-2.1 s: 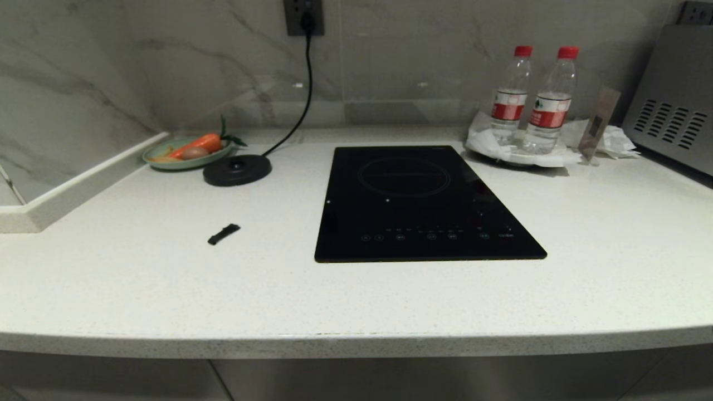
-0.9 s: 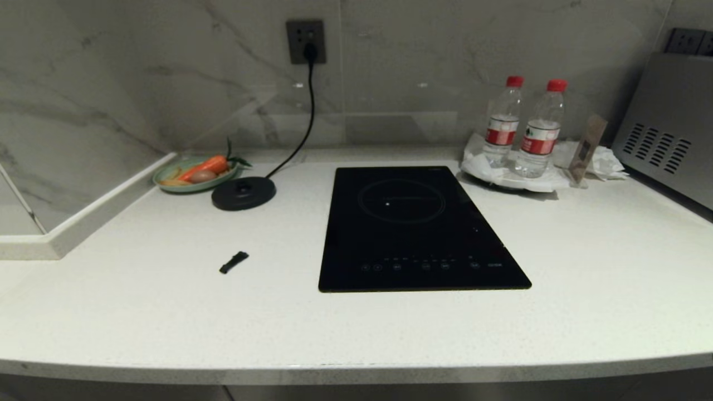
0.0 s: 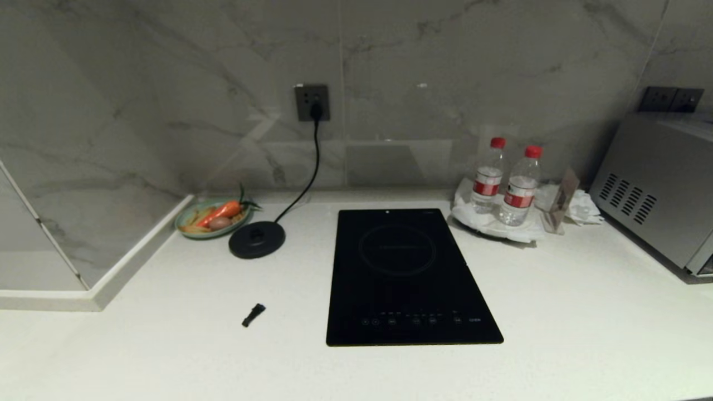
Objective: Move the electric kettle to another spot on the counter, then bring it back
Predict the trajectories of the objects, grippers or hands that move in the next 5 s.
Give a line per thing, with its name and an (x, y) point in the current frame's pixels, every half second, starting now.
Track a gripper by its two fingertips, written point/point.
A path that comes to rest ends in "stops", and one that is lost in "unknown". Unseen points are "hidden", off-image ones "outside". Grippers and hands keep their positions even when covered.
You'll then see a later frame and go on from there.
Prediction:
black electric kettle: hidden hidden hidden hidden hidden hidden hidden hidden hidden (3, 376) (32, 352)

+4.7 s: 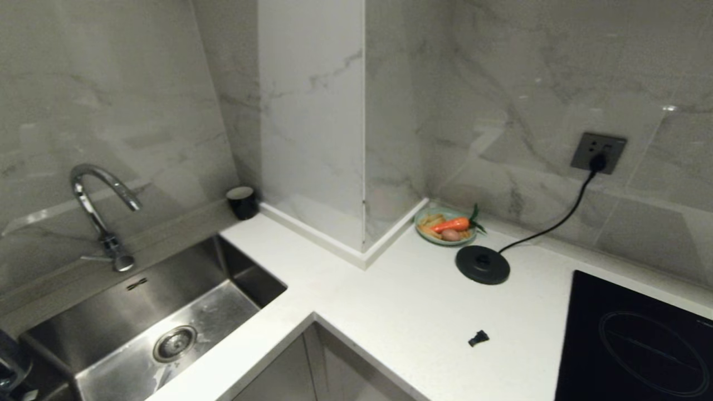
black electric kettle: (3, 376) (46, 340) (82, 309) stops
robot's left gripper: outside outside outside outside (79, 310)/(82, 309) (143, 313)/(145, 313) (153, 311)/(156, 310) (136, 319)/(146, 316) (127, 313)/(170, 303) (113, 317)/(170, 302) (115, 296)/(174, 281)

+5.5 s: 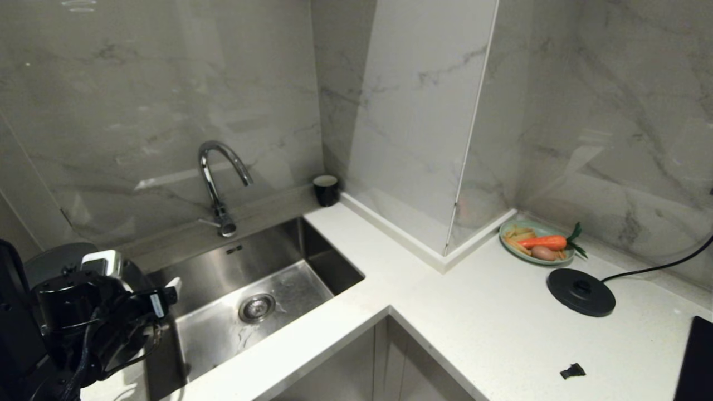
black electric kettle: (82, 309) (82, 309) (82, 309) (82, 309) (82, 309) (85, 308) (89, 307) (92, 305) (96, 292) (101, 279) (104, 277)
robot's left gripper: (119, 291)/(178, 276) (120, 291)/(178, 276) (126, 284)/(182, 269) (127, 278)/(182, 263) (128, 275)/(182, 261) (142, 269)/(165, 263) (145, 266)/(157, 262) (139, 254)/(152, 250) (144, 235)/(158, 233) (153, 219)/(168, 216) (153, 211)/(168, 209)

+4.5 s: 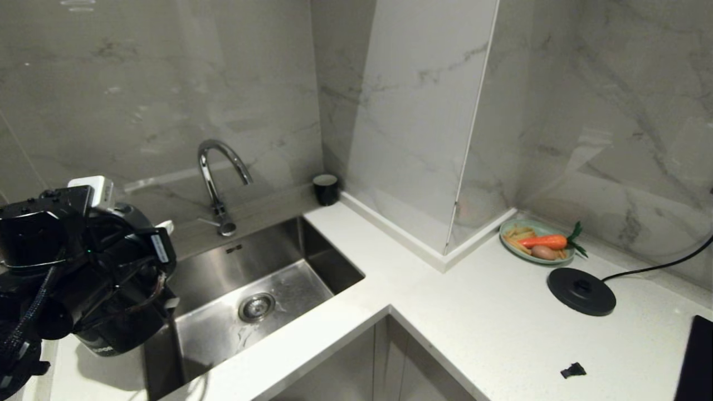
black electric kettle: (100, 280) (104, 277) (108, 274) (111, 275) (114, 276) (118, 275) (123, 276) (139, 280) (154, 286) (168, 287) (194, 272)
robot's left gripper: (152, 220)/(167, 217) (152, 211)/(168, 208) (157, 213)/(173, 211) (158, 212)/(173, 210) (160, 212)/(176, 210) (162, 213)/(177, 211) (172, 213)/(188, 211) (192, 213)/(207, 212) (202, 226)/(217, 225) (211, 229)/(226, 229) (236, 210)/(251, 211)

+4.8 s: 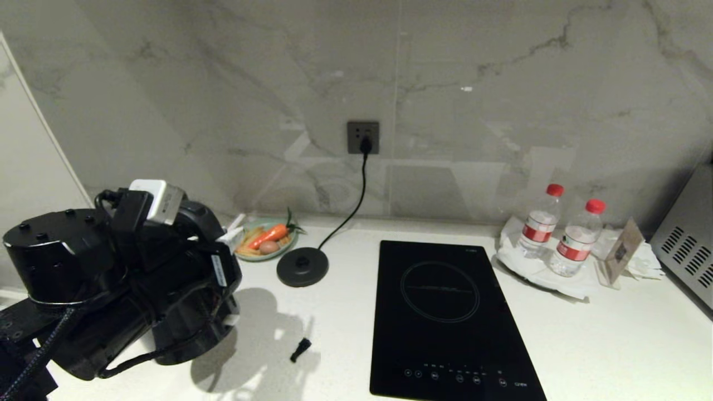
black electric kettle: (177, 282) (218, 258) (260, 234) (287, 222) (302, 228) (304, 223) (297, 211) (291, 206) stops
robot's left gripper: (223, 220)/(238, 221) (265, 199)/(280, 199) (308, 181)/(322, 180) (334, 176)/(346, 176) (348, 193)/(359, 194) (350, 183)/(362, 184) (346, 171)/(358, 170) (338, 165)/(349, 164) (330, 175)/(341, 175) (332, 182)/(342, 182) (328, 181)/(346, 181)

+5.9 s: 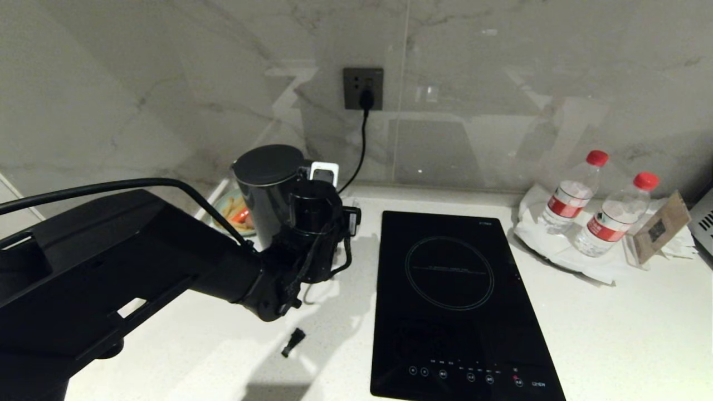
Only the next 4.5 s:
black electric kettle: (286, 208) (286, 208) (287, 211) (294, 223) stops
robot's left gripper: (310, 192)/(355, 194) (301, 185)/(354, 190) (318, 197)/(337, 200) (320, 190)/(322, 190) (313, 198)/(314, 199) (262, 183)/(264, 183) (23, 226)/(27, 226) outside outside outside

